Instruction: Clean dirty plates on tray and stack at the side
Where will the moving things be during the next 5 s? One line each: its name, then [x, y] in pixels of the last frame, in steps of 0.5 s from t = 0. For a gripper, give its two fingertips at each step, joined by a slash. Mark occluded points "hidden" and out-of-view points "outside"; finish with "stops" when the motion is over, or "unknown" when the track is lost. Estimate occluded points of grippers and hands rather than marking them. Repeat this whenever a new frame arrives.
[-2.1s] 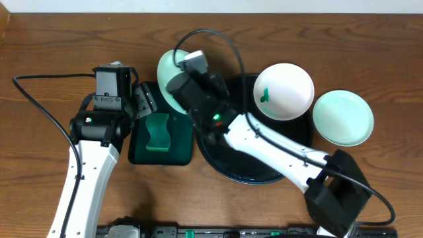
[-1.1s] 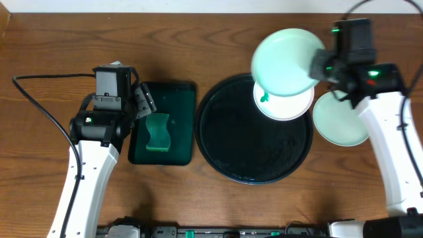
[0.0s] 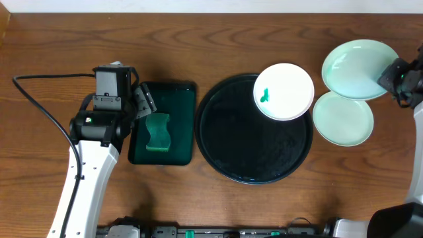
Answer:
pale green plate: [360, 69] [359, 95] [352, 114] [347, 115] stops
robot's right gripper: [396, 81]/[396, 81] [391, 106]/[391, 106] [380, 131]/[380, 131] [371, 135]/[372, 137] [353, 126]/[371, 141] [338, 107]/[361, 120] [314, 91]/[344, 95] [306, 90]/[328, 89] [311, 76]/[327, 74] [306, 85]/[321, 82] [311, 89]/[311, 89]

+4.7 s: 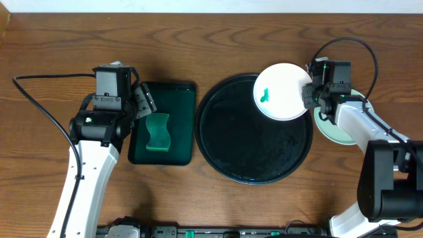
white plate with green stain: [284, 91] [280, 94] [261, 116] [259, 118] [251, 121] [245, 126] stops
robot's right gripper: [309, 89]/[315, 88] [308, 90]/[308, 90] [291, 113]/[291, 113] [289, 120]/[289, 120] [280, 123]/[280, 123] [273, 126]/[273, 126] [269, 127]/[276, 127] [267, 129]/[279, 128] [263, 114]/[282, 112] [265, 118]/[285, 116] [267, 123]/[282, 121]

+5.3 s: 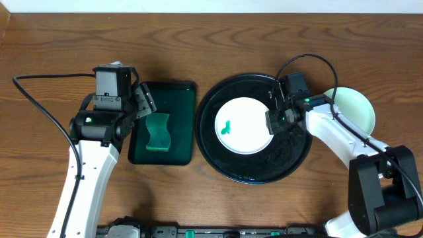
robot's left gripper: [119, 104]/[145, 94] [119, 104]/[145, 94] [119, 104]/[145, 94] [119, 104]/[145, 94] [119, 103]/[145, 93] [124, 112]/[150, 102] [133, 121]/[146, 116] [146, 124]/[148, 124] [152, 130]/[164, 127] [152, 128]/[164, 126] [155, 129]/[167, 127]
robot's right gripper: [267, 125]/[283, 123] [269, 124]/[283, 122] [273, 121]/[278, 120] [274, 121]/[274, 121] stops

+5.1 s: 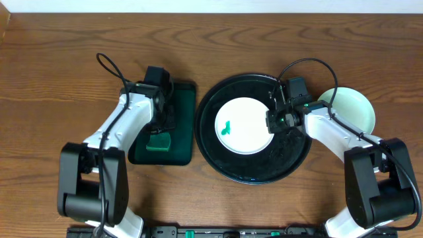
green sponge: [158, 132] [158, 132] [158, 132] [156, 131] [153, 129] [150, 126] [152, 127] [155, 128] [157, 127] stops
robot's left gripper: [155, 130]/[166, 128] [150, 132]/[160, 130] [156, 132]/[158, 132] [153, 127]/[154, 127] [144, 121]/[146, 120] [144, 121]/[146, 120] [150, 126]/[152, 125] [151, 126]/[153, 126] [157, 125]/[158, 124] stops

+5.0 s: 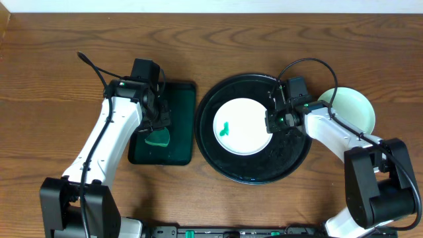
green sponge: [158, 126] [158, 126] [159, 124] [161, 121] [165, 119] [174, 116] [172, 118] [169, 112] [190, 109] [226, 112] [227, 115]
robot's left gripper: [157, 125]/[158, 124] [157, 124]/[158, 124] [157, 120]/[159, 120] [159, 124]/[160, 124] [167, 115]/[168, 115] [172, 114]/[173, 114] [170, 114]/[171, 114] [160, 108]/[162, 108] [190, 108]/[191, 108] [222, 109]/[224, 109] [225, 117]/[226, 117]
robot's right gripper: [269, 123]/[269, 123] [269, 123]/[269, 123] [269, 122]/[269, 122] [267, 123]/[267, 123] [263, 121]/[270, 122] [268, 126]/[268, 126] [270, 121]/[276, 121] [269, 122]/[270, 123] [266, 124]/[266, 124] [261, 122]/[271, 122] [266, 124]/[274, 124]

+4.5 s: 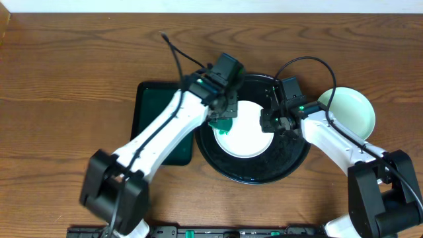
green sponge: [226, 112] [227, 115] [229, 118] [230, 122] [230, 123] [231, 123] [230, 123] [233, 128] [233, 121] [229, 123] [234, 130]
robot's left gripper: [222, 109]/[224, 109] [225, 117]/[226, 117] [225, 118]/[227, 118] [226, 120]/[227, 120] [226, 121]/[228, 121] [227, 122]/[228, 122] [227, 124]/[228, 123] [230, 127]/[232, 127] [236, 120]/[238, 120] [225, 121]/[226, 121] [227, 128]/[229, 127]
robot's right gripper: [261, 122]/[271, 122] [266, 124]/[274, 124] [271, 129]/[271, 129] stops

